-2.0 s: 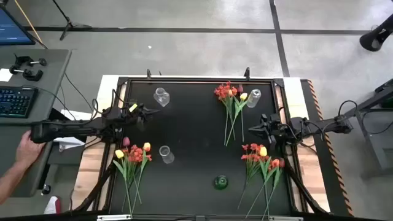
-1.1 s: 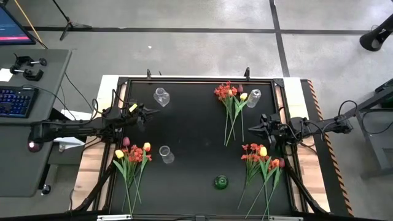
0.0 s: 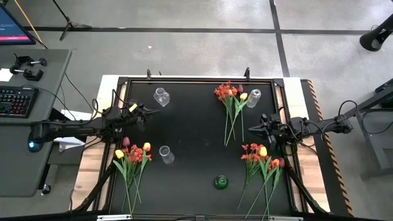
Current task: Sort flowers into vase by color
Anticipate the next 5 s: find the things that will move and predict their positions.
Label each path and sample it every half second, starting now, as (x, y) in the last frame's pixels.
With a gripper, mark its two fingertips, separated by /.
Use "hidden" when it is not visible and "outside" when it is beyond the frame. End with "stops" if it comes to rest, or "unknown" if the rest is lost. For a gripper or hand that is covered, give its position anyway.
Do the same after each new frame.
orange tulip: (141, 172) (141, 172) (141, 172) (141, 172) (141, 172) (141, 172) (141, 172) (141, 171) (144, 155) (148, 136) (145, 100)
left gripper: (160, 110)/(160, 111) (160, 122)/(162, 121) (161, 133)/(164, 130) (159, 146)/(164, 142) (149, 165)/(157, 163) (139, 183)/(151, 184) (137, 183)/(144, 185) (134, 181)/(137, 182) (138, 165)/(140, 165) (144, 145)/(145, 144) (149, 111)/(149, 109)

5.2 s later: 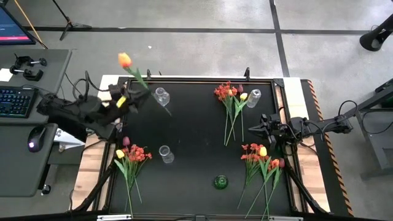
orange tulip: (142, 81) (146, 63) (156, 62) (149, 69) (149, 73) (151, 80) (149, 83) stops
left gripper: (151, 93)/(150, 91) (150, 70)/(150, 68) (158, 69)/(157, 68) (153, 78)/(153, 76) (153, 83)/(152, 80) (157, 90)/(151, 80) (155, 93)/(148, 83) (147, 109)/(142, 97) (139, 124)/(136, 112) (148, 136)/(147, 131) (153, 142)/(155, 138)
right gripper: (248, 130)/(248, 129) (248, 130)/(248, 129) (248, 130)/(248, 129) (248, 130)/(248, 129) (248, 130)/(248, 129) (248, 130)/(248, 129) (248, 130)/(248, 129) (248, 130)/(248, 129) (248, 130)/(248, 129) (248, 130)/(248, 129) (257, 125)/(256, 118)

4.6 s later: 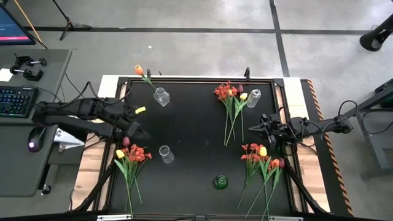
orange tulip: (265, 182) (265, 182) (265, 182) (265, 182) (265, 182) (265, 182) (265, 182) (263, 182) (260, 179) (257, 177) (253, 177)
red flower bunch: (251, 165) (251, 165) (251, 165) (251, 165) (251, 165) (251, 165) (251, 165) (249, 165) (243, 165) (235, 168) (236, 176)
yellow tulip: (265, 174) (265, 174) (265, 174) (265, 174) (265, 174) (265, 174) (265, 174) (263, 174) (258, 172) (254, 172) (260, 177)
left gripper: (150, 139)/(150, 134) (154, 142)/(156, 139) (153, 145)/(156, 141) (152, 147)/(157, 142) (150, 150)/(155, 145) stops
right gripper: (248, 130)/(248, 129) (260, 123)/(258, 115) (259, 148)/(253, 140) (257, 173)/(247, 165) (263, 184)/(251, 178) (265, 186)/(253, 181) (264, 186)/(257, 182) (262, 185)/(259, 183) (260, 182)/(258, 181) (258, 176)/(256, 174) (268, 173)/(262, 164)

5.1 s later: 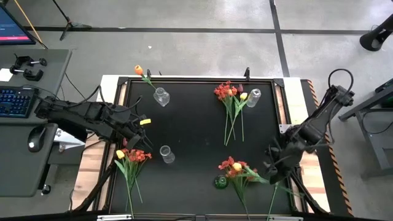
orange tulip: (252, 177) (248, 180) (235, 192) (235, 193) (235, 193) (235, 191) (234, 189) (236, 186) (238, 181) (223, 151) (202, 114)
red flower bunch: (236, 177) (236, 177) (237, 177) (237, 177) (237, 176) (237, 175) (237, 173) (236, 171) stops
yellow tulip: (262, 178) (258, 175) (265, 168) (265, 168) (265, 167) (265, 166) (266, 165) (264, 164) (261, 162) stops
left gripper: (151, 150)/(154, 146) (151, 150)/(154, 146) (151, 150)/(154, 146) (151, 150)/(154, 146) (151, 150)/(154, 146) (151, 150)/(154, 146) (151, 150)/(154, 146) (151, 150)/(154, 146) (151, 150)/(154, 146) (147, 129)/(149, 123) (141, 102)/(143, 94)
right gripper: (271, 172)/(263, 162) (271, 161)/(265, 149) (270, 157)/(263, 145) (252, 173)/(247, 161) (243, 194)/(238, 184) (240, 192)/(236, 185) (237, 190)/(235, 186) (237, 188)/(236, 186) (239, 187)/(237, 185) (222, 158)/(220, 156) (200, 122)/(199, 120)

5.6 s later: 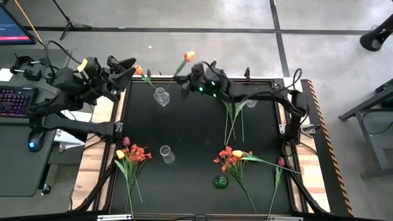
orange tulip: (178, 70) (174, 67) (169, 67) (165, 79) (166, 84) stops
left gripper: (135, 69)/(136, 60) (133, 66)/(133, 57) (133, 64)/(132, 56) (139, 65)/(138, 58) (139, 64)/(138, 58) (137, 65)/(135, 58) (130, 65)/(129, 58) (126, 66)/(125, 58) (124, 66)/(123, 58) (133, 66)/(132, 59) (147, 64)/(146, 58)
right gripper: (174, 79)/(173, 77) (170, 74)/(170, 73) (167, 73)/(167, 71) (163, 84)/(163, 82) (164, 91)/(164, 85) (170, 98)/(169, 85) (182, 102)/(179, 88) (192, 103)/(189, 89) (210, 104)/(207, 92) (235, 116)/(232, 106) (232, 113)/(225, 110)

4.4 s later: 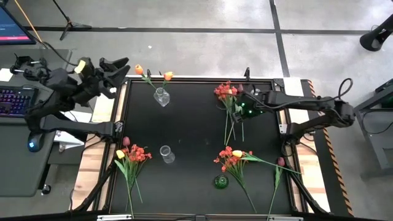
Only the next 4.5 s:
orange tulip: (231, 111) (231, 111) (231, 111) (231, 111) (230, 111) (216, 120) (213, 106) (207, 64) (183, 55) (164, 66)
red flower bunch: (226, 102) (226, 102) (226, 102) (226, 102) (225, 101) (211, 111) (206, 114) stops
left gripper: (130, 66)/(128, 59) (148, 64)/(147, 58) (145, 63)/(144, 57) (137, 63)/(135, 57) (135, 63)/(134, 56) (135, 63)/(133, 56) (135, 63)/(133, 56) (135, 62)/(133, 55) (133, 61)/(132, 55) (128, 60)/(127, 53)
right gripper: (235, 117)/(233, 106) (232, 113)/(225, 109) (234, 115)/(223, 114) (233, 116)/(226, 116) (231, 117)/(229, 116) (223, 124)/(221, 122) (223, 114)/(222, 112) (207, 85)/(207, 83) (180, 78)/(180, 76) (165, 85)/(165, 84)

